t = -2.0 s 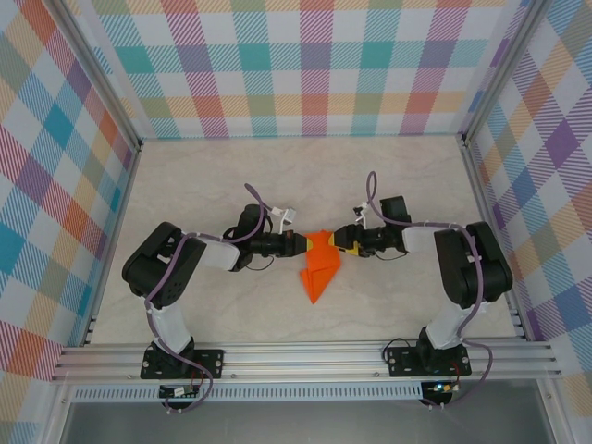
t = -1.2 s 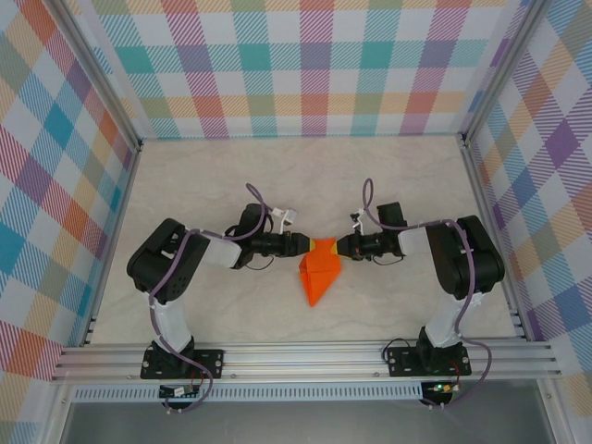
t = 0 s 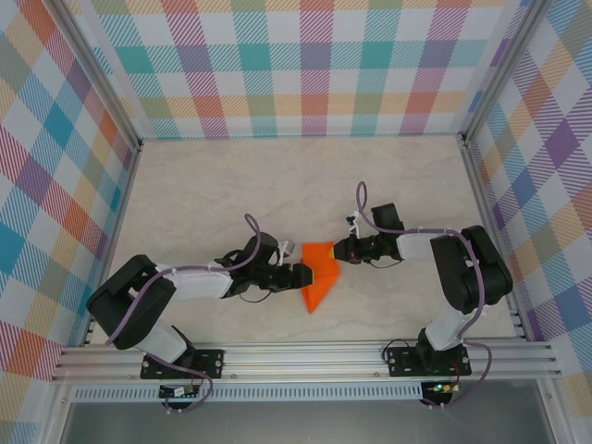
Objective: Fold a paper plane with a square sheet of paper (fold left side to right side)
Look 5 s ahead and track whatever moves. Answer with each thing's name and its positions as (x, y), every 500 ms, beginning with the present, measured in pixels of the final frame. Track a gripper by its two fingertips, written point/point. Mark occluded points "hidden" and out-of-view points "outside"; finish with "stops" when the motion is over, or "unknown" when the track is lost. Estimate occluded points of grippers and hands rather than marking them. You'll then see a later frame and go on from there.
robot's left gripper: (298, 283)/(313, 280) (318, 277)/(328, 274) (321, 274)/(331, 271) (300, 262)/(314, 260) (318, 282)/(325, 282) (313, 283)/(318, 283) (310, 287)/(313, 287) (307, 286)/(308, 286) (302, 281)/(303, 281) (304, 277)/(305, 278) (297, 270)/(305, 271)
robot's right gripper: (329, 256)/(330, 256) (330, 255)/(331, 255) (334, 257)/(334, 257) (335, 258)/(335, 259) (334, 260)/(335, 260) (333, 261)/(337, 262) (326, 257)/(333, 261) (321, 262)/(327, 265) (320, 266)/(325, 268) stops

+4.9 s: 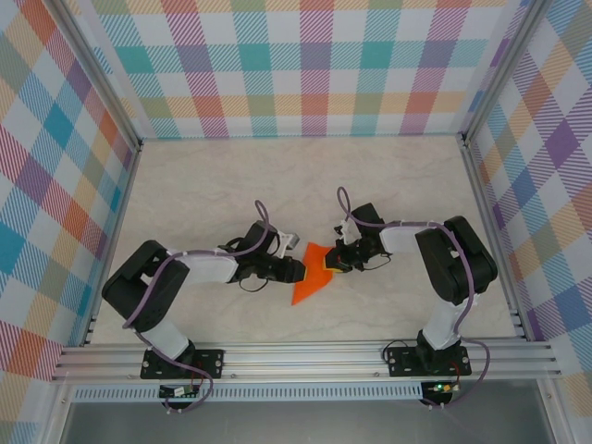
orange folded paper: (314, 270) (313, 269) (314, 268) (315, 268) (315, 267) (315, 266) (315, 265) (314, 263) (312, 260) (310, 257) (308, 255)
robot's left gripper: (299, 274)/(305, 274) (300, 285)/(313, 294) (303, 285)/(319, 299) (303, 285)/(317, 299) (307, 286)/(316, 296) (309, 287)/(312, 291) (312, 287)/(312, 288) (308, 283)/(308, 283) (308, 276)/(308, 276) (312, 273)/(312, 273) (309, 269)/(309, 269)
robot's right gripper: (324, 268)/(324, 268) (323, 267)/(323, 267) (323, 267)/(323, 267) (322, 264)/(322, 264) (322, 265)/(322, 265) (321, 263)/(321, 263) (319, 259)/(326, 262) (335, 237)/(356, 243) (327, 257)/(344, 262) (319, 255)/(331, 259) (315, 254)/(325, 258)

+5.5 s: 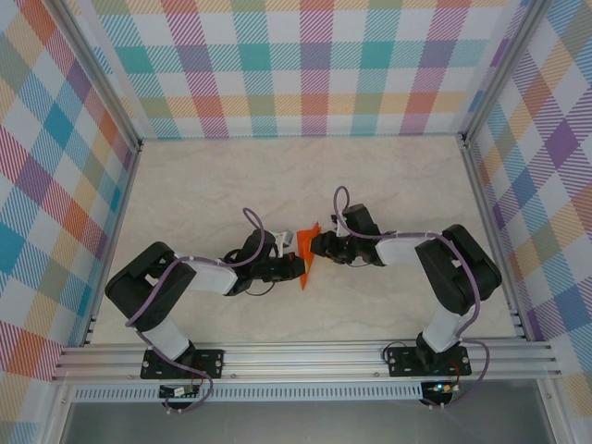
robot's left gripper: (306, 267)/(306, 267) (305, 268)/(305, 268) (303, 268)/(305, 268) (300, 265)/(306, 264) (289, 252)/(297, 249) (297, 248)/(302, 245) (304, 244)/(304, 244) stops
robot's right gripper: (310, 249)/(319, 253) (308, 249)/(317, 253) (308, 248)/(317, 253) (308, 249)/(317, 253) (308, 248)/(317, 253) (308, 248)/(317, 253) (310, 248)/(321, 253) (324, 232)/(333, 238) (310, 219)/(324, 228) (307, 218)/(321, 227) (306, 219)/(321, 230)

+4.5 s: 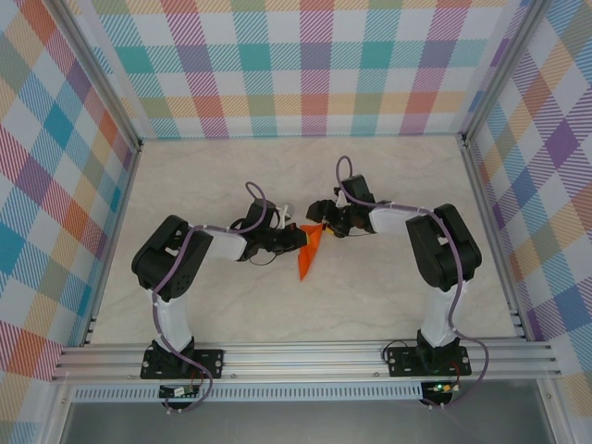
robot's left gripper: (308, 241)/(308, 241) (306, 242)/(306, 242) (306, 241)/(306, 241) (303, 240)/(303, 240) (304, 240)/(304, 240) (303, 242)/(303, 242) (303, 244)/(303, 244) (303, 241)/(303, 241) (298, 232)/(306, 231) (303, 261)/(317, 268) (302, 260)/(317, 270)

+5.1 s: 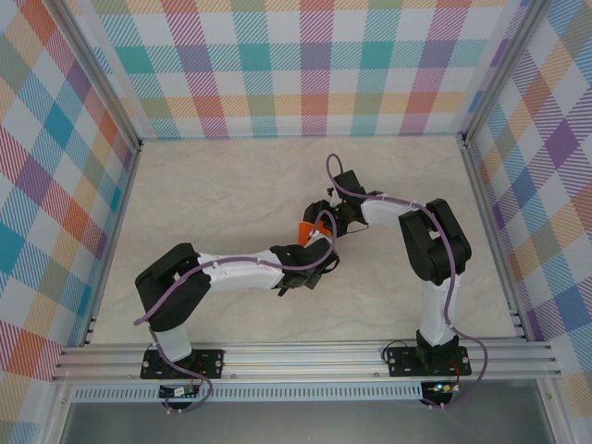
robot's left gripper: (300, 259)/(314, 268) (304, 258)/(312, 263) (307, 259)/(310, 261) (305, 264)/(307, 265) (304, 262)/(306, 262) (307, 257)/(308, 257) (308, 251)/(308, 251) stops
robot's right gripper: (305, 222)/(320, 230) (305, 222)/(320, 230) (305, 222)/(320, 230) (305, 222)/(319, 230) (304, 220)/(322, 230) (319, 212)/(338, 221) (317, 224)/(332, 233) (313, 228)/(322, 233) (310, 233)/(316, 236) (308, 232)/(313, 236) (307, 225)/(320, 233)

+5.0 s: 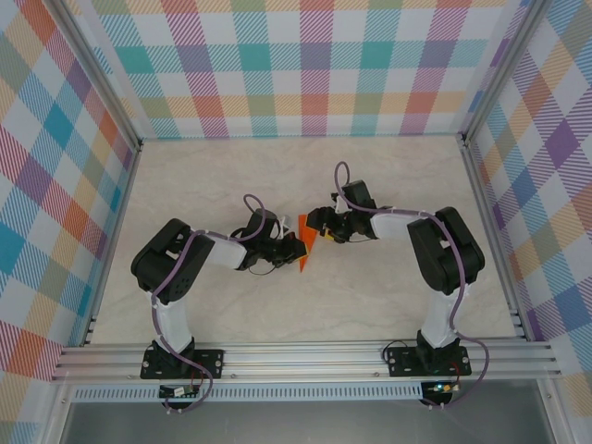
robot's right gripper: (307, 224)/(320, 233) (303, 212)/(319, 222) stops

